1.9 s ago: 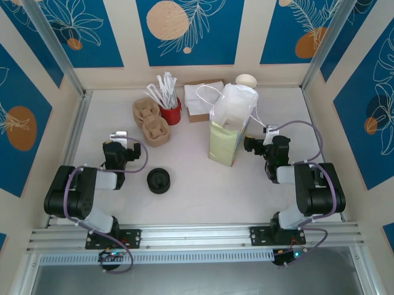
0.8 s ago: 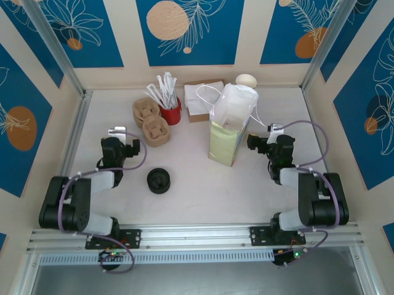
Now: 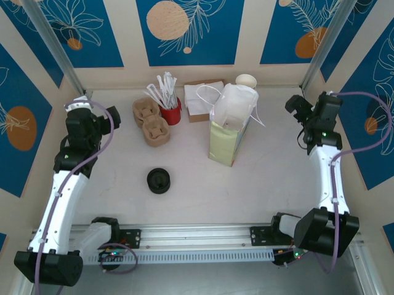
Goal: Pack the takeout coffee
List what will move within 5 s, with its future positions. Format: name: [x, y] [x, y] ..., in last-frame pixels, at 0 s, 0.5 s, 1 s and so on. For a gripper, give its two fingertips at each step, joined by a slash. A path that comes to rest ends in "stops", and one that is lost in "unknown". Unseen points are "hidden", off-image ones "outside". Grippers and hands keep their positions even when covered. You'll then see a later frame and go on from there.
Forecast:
green paper cup: [244, 86] [244, 86] [244, 86] [244, 86] [244, 86] [244, 86] [244, 86] [246, 79] [259, 66] [283, 76] [282, 126]
robot's left gripper: [86, 119]/[111, 110] [97, 124]/[120, 115] [99, 126]/[122, 116] [101, 127]/[124, 118] [101, 128]/[124, 119] [101, 129]/[124, 119] [101, 129]/[124, 119] [101, 127]/[123, 117] [98, 123]/[121, 113] [101, 122]/[123, 111] [107, 128]/[128, 118]
robot's right gripper: [294, 102]/[312, 116] [274, 82]/[286, 93] [261, 78]/[269, 84] [258, 80]/[264, 84] [255, 81]/[260, 85] [255, 83]/[259, 86] [255, 83]/[256, 84] [258, 75]/[258, 75] [270, 59]/[271, 59] [299, 74]/[300, 75] [297, 127]/[298, 128]

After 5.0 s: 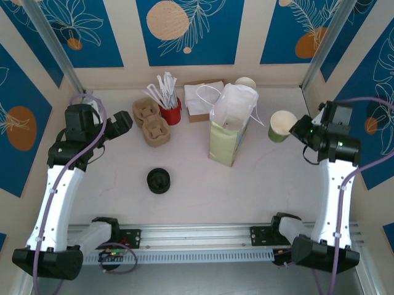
green paper cup: [282, 126] [256, 157] [230, 179] [209, 182] [193, 176] [189, 173] stops
robot's left gripper: [107, 128]/[128, 118] [113, 140]/[133, 130] [128, 148]/[148, 141] [138, 158]/[157, 154] [140, 168]/[157, 164] [140, 175]/[155, 172] [143, 176]/[156, 173] [144, 178]/[157, 176] [147, 180]/[155, 179] [149, 180]/[152, 179] [146, 179]/[149, 179]
robot's right gripper: [298, 127]/[298, 127] [271, 156]/[272, 157] [244, 174]/[244, 174] [221, 178]/[222, 178] [204, 169]/[204, 169] [200, 166]/[200, 166] [196, 167]/[202, 167] [195, 157]/[207, 158] stops

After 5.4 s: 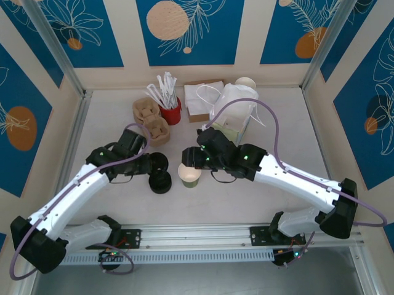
black plastic lid: [156, 163] [157, 162] [159, 160] [167, 161] [176, 163] [186, 166] [201, 176] [210, 184] stops
robot's left gripper: [146, 166]/[148, 166] [147, 160]/[149, 160] [149, 161]/[150, 161] [152, 162]/[153, 162] [147, 157]/[157, 158] [137, 143]/[154, 160] [164, 154]/[175, 174] [190, 161]/[195, 185] [197, 171]/[198, 191] [205, 176]/[205, 194] [207, 179]/[206, 194]
robot's right gripper: [185, 157]/[195, 157] [171, 155]/[182, 154] [167, 159]/[177, 157] [168, 157]/[173, 156] [177, 161]/[179, 161] [193, 163]/[195, 163] [210, 173]/[211, 174] [218, 187]/[220, 188] stops

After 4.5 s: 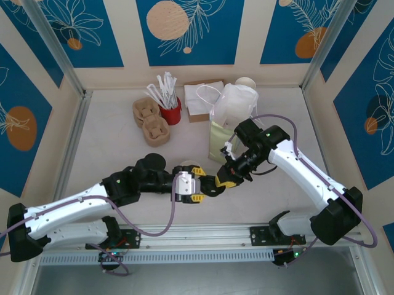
black plastic lid: [211, 186] [211, 184] [214, 183] [215, 178] [205, 166] [195, 155] [191, 154] [190, 160] [190, 166] stops
robot's left gripper: [205, 176]/[205, 195] [207, 179]/[206, 194] [207, 182]/[207, 189] [209, 181]/[209, 186] [210, 178]/[211, 180] [198, 159]/[198, 160] [187, 159]/[187, 160] [188, 166]/[189, 166] [190, 166]/[191, 166] [188, 168]/[190, 167] [183, 170]/[187, 168]
robot's right gripper: [218, 185]/[219, 186] [218, 184]/[219, 185] [221, 183]/[222, 184] [219, 174]/[224, 177] [223, 167]/[229, 171] [231, 168]/[236, 171] [223, 172]/[228, 175] [214, 172]/[219, 176] stops

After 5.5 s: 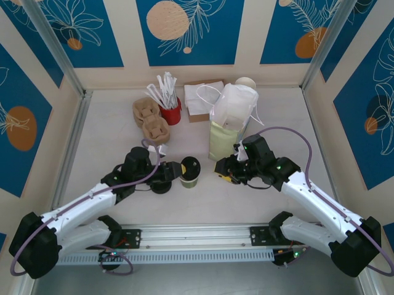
black plastic lid: [190, 168] [190, 168] [190, 168] [189, 168] [189, 168] [190, 166] [195, 162] [208, 168] [215, 183] stops
robot's left gripper: [180, 170]/[184, 169] [173, 166]/[183, 166] [169, 164]/[181, 166] [164, 165]/[177, 166] [163, 164]/[177, 166] [163, 164]/[176, 166] [163, 155]/[176, 164] [184, 154]/[191, 179] [199, 163]/[198, 194] [208, 176]/[205, 194] [208, 180]/[206, 190]
robot's right gripper: [214, 170]/[220, 174] [211, 170]/[216, 174] [200, 169]/[208, 171] [195, 165]/[204, 167] [195, 164]/[203, 165] [198, 163]/[200, 164] [202, 159]/[203, 160] [220, 164]/[222, 165] [224, 184]/[225, 184] stops

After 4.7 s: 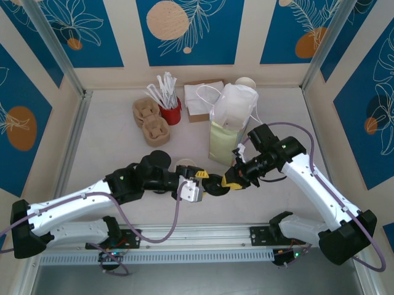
black plastic lid: [215, 184] [215, 184] [215, 184] [216, 183] [217, 183] [215, 178] [203, 168] [185, 155] [182, 162] [182, 165] [182, 166]
robot's left gripper: [208, 177]/[205, 191] [210, 176]/[206, 195] [212, 180]/[209, 193] [209, 181]/[208, 191] [210, 182]/[209, 187] [211, 178]/[210, 180] [196, 161]/[196, 163] [178, 155]/[179, 156] [175, 161]/[176, 162] [174, 163]/[175, 163] [173, 164]/[176, 164]
robot's right gripper: [224, 185]/[225, 186] [224, 185]/[225, 185] [224, 185]/[225, 186] [224, 184]/[225, 185] [225, 184]/[226, 184] [224, 180]/[231, 184] [232, 169]/[240, 171] [224, 172]/[231, 175] [211, 172]/[219, 175] [203, 169]/[210, 172] [200, 166]/[207, 169]

